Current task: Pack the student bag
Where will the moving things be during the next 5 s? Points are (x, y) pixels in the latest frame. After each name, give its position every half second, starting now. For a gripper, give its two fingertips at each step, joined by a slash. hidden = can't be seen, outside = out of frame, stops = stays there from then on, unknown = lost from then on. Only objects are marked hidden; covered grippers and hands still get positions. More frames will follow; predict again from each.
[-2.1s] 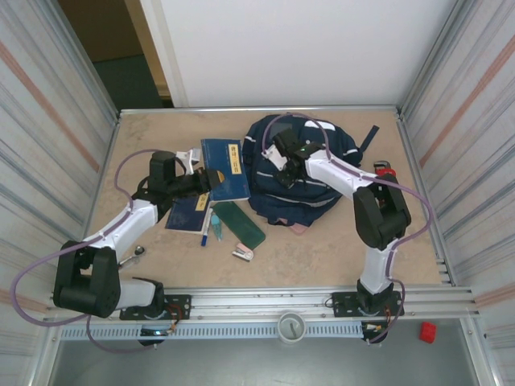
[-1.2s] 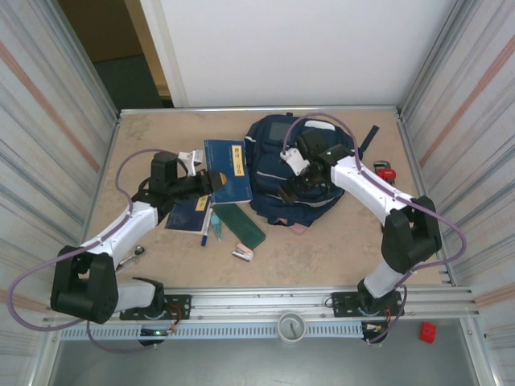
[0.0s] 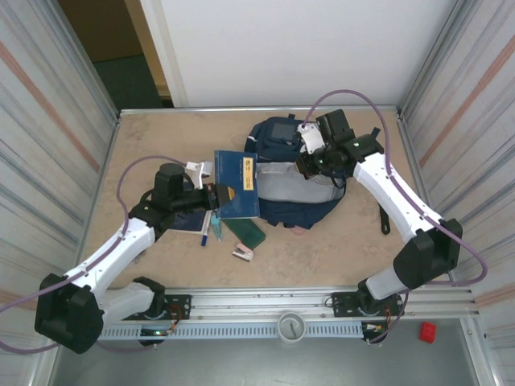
blue book with yellow label: (237, 184) (257, 195) (283, 183) (286, 163) (290, 161) hidden hidden hidden hidden hidden hidden
dark navy book with yellow label: (191, 207) (191, 207) (191, 207) (191, 207) (191, 207) (191, 207) (191, 207) (191, 207) (190, 205) (188, 203) (195, 185)
white marker with blue cap: (207, 228) (207, 228) (207, 228) (207, 228) (207, 228) (207, 228) (207, 228) (207, 228) (209, 225) (213, 222) (215, 219)
left gripper: (235, 193)/(233, 195) (254, 202)/(252, 204) (280, 185)/(278, 187) (282, 164)/(281, 168) (280, 161)/(283, 169) (236, 171)/(239, 180) (177, 183)/(183, 192) (179, 188)/(184, 198) (179, 189)/(184, 199) (179, 191)/(184, 200) (183, 182)/(186, 190)
right gripper: (298, 165)/(300, 169) (296, 150)/(298, 154) (286, 150)/(288, 153) (292, 152)/(295, 156) (305, 153)/(307, 157) (293, 175)/(296, 185) (228, 187)/(232, 200) (193, 191)/(198, 203) (194, 186)/(197, 194) (195, 181)/(196, 185) (204, 163)/(205, 167)

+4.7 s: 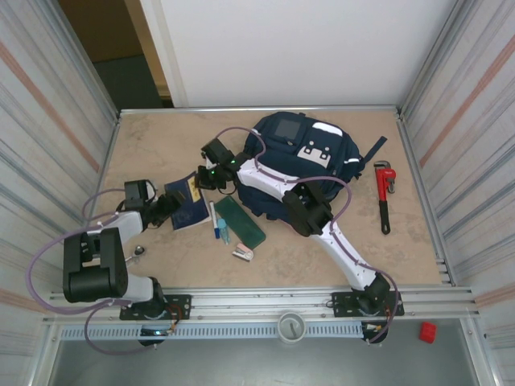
dark navy book with yellow label: (188, 202) (200, 174) (212, 147) (229, 161) (221, 166) (221, 174) (250, 191) (280, 178) (286, 163) (287, 166) hidden
left gripper: (179, 191)/(184, 200) (185, 176)/(187, 184) (192, 160)/(191, 167) (220, 165)/(218, 167) (212, 170)/(211, 172) (212, 177)/(210, 180) (240, 191)/(238, 193) (270, 175)/(269, 177) (280, 160)/(280, 163) (267, 161)/(269, 168) (247, 174)/(249, 183)
right gripper: (196, 179)/(196, 182) (209, 153)/(211, 156) (223, 128)/(226, 131) (240, 142)/(245, 148) (261, 179)/(268, 190) (274, 194)/(280, 201) (291, 169)/(293, 173) (297, 153)/(299, 157) (295, 152)/(297, 156) (295, 162)/(297, 169) (318, 167)/(317, 176)

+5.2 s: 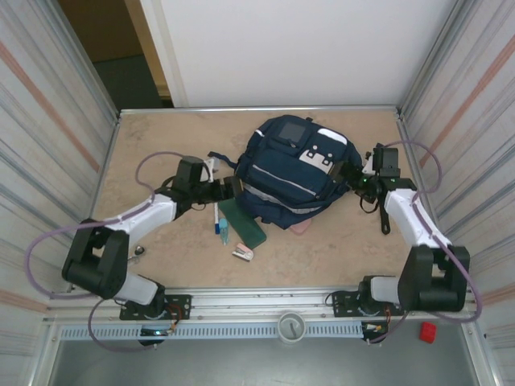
navy backpack: (295, 170) (288, 162) (276, 168) (270, 169) (266, 169) (259, 167) (258, 167) (258, 167) (255, 161) (247, 152) (242, 145)
white marker with blue cap: (216, 216) (216, 216) (196, 219) (168, 224) (137, 229) (117, 233) (133, 224) (192, 207) (198, 207) stops
flat dark green case: (242, 221) (242, 221) (242, 230) stops
pink pencil case: (290, 216) (293, 216) (323, 195) (328, 189) (326, 186) stops
left gripper: (238, 181)/(240, 191) (286, 187)/(285, 194) (282, 194)/(279, 202) (224, 199)/(221, 207) (153, 203)/(150, 212) (126, 205)/(123, 214) (142, 198)/(139, 205) (151, 183)/(157, 191) (188, 183)/(193, 192) (199, 183)/(203, 192) (206, 178)/(207, 188)
right gripper: (333, 166)/(330, 176) (315, 140)/(313, 145) (312, 141)/(310, 147) (309, 159)/(308, 165) (307, 181)/(305, 187) (302, 184)/(300, 190) (302, 184)/(300, 190) (302, 184)/(300, 190) (303, 171)/(302, 176) (297, 153)/(295, 158) (292, 137)/(290, 141)

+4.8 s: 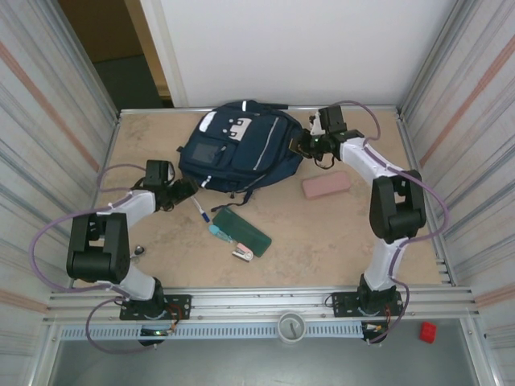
navy backpack: (241, 147) (244, 142) (250, 142) (254, 141) (255, 139) (257, 138) (256, 139) (255, 139) (255, 139) (254, 142) (254, 143)
left gripper: (193, 180)/(197, 190) (226, 175)/(223, 186) (236, 179)/(233, 190) (242, 181)/(240, 192) (243, 175)/(241, 183) (242, 167)/(240, 170) stops
right gripper: (291, 142)/(290, 147) (292, 128)/(291, 133) (301, 126)/(300, 131) (306, 124)/(304, 129) (305, 125)/(303, 132) (289, 150)/(290, 161) (258, 180)/(270, 184) (252, 173)/(272, 165) (257, 170)/(264, 167) (270, 174)/(273, 172) (259, 176)/(277, 170)

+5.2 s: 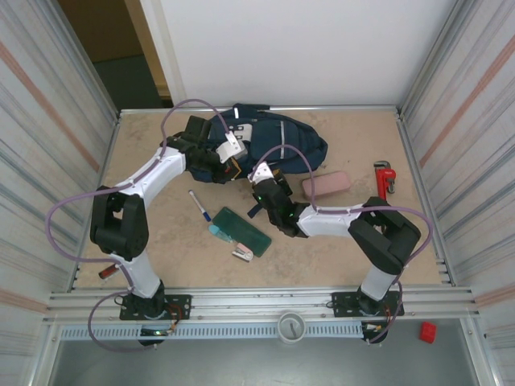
navy backpack: (254, 144) (254, 144) (254, 144) (254, 147) (254, 149) (249, 154) stops
left gripper: (241, 170)/(239, 172) (240, 170)/(238, 172) (241, 170)/(239, 173) (239, 175)/(237, 177) (237, 178)/(236, 180) (240, 185)/(237, 191) (251, 186)/(249, 191) (263, 186)/(261, 192) (261, 181)/(259, 185) stops
right gripper: (253, 177)/(277, 168) (251, 172)/(273, 164) (264, 175)/(268, 173) (279, 176)/(282, 179) (297, 178)/(298, 183) (287, 184)/(288, 190) (289, 186)/(291, 195) (292, 187)/(295, 199) (281, 200)/(298, 185) (267, 197)/(286, 175) (269, 192)/(282, 176)

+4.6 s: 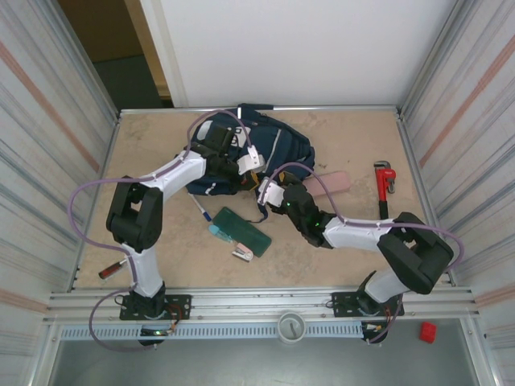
navy backpack: (247, 151) (247, 151) (247, 151) (247, 154) (248, 157) (248, 158) (247, 158) (246, 157) (244, 159) stops
left gripper: (258, 182)/(257, 185) (258, 182)/(257, 185) (258, 182)/(257, 186) (263, 186)/(261, 191) (269, 191)/(266, 197) (275, 191)/(272, 197) (273, 184)/(271, 188) (257, 181)/(255, 185) (266, 185)/(262, 191) (277, 186)/(274, 191) (265, 179)/(263, 185)
right gripper: (264, 195)/(282, 173) (270, 191)/(282, 177) (276, 187)/(282, 181) (284, 187)/(287, 185) (292, 188)/(293, 190) (296, 188)/(297, 192) (298, 181)/(299, 186) (299, 175)/(299, 180) (290, 179)/(291, 183) (286, 179)/(287, 184) (293, 174)/(294, 183)

